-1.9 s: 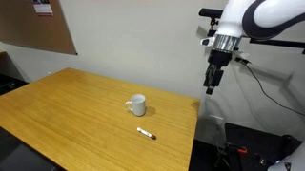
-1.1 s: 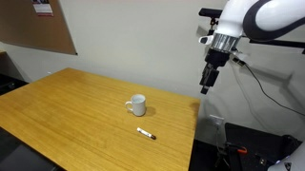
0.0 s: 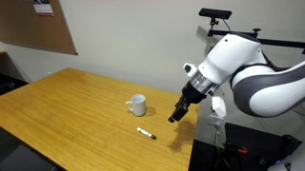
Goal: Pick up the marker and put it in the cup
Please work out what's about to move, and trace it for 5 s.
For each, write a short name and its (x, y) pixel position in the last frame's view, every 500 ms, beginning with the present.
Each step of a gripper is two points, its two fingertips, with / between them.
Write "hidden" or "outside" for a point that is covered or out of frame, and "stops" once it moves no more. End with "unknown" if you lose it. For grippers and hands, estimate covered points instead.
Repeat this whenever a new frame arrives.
gripper: (176, 106)/(171, 119) (170, 112)/(164, 125) (162, 111)/(154, 123) (155, 119)/(146, 130) (153, 128)/(143, 140) (152, 128)/(143, 140) (152, 126)/(144, 138) (151, 127)/(142, 138) (149, 128)/(142, 138) (146, 131)/(144, 134) (146, 130)/(144, 132)

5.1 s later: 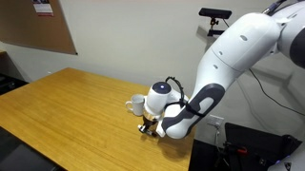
white marker with dark cap: (148, 131) (152, 123) (153, 111) (153, 101) (152, 96) (152, 95) (152, 93) (147, 87) (143, 84) (141, 85) (139, 86)
gripper: (146, 128)/(145, 131) (151, 121)/(149, 124) (152, 108)/(150, 110) (152, 99)/(150, 100) (152, 94)/(149, 95) (153, 91)/(150, 92) (152, 90)/(149, 91) (146, 82)/(143, 84) (142, 82)/(140, 84) (140, 83)/(138, 84) (139, 84)/(137, 85)

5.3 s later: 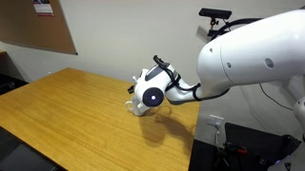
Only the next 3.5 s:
gripper: (138, 84)/(136, 85) (135, 85)/(133, 86) (135, 85)/(132, 86) (137, 87)/(132, 89) (141, 84)/(129, 89) (144, 81)/(129, 86) (149, 80)/(134, 86) (153, 83)/(139, 89)

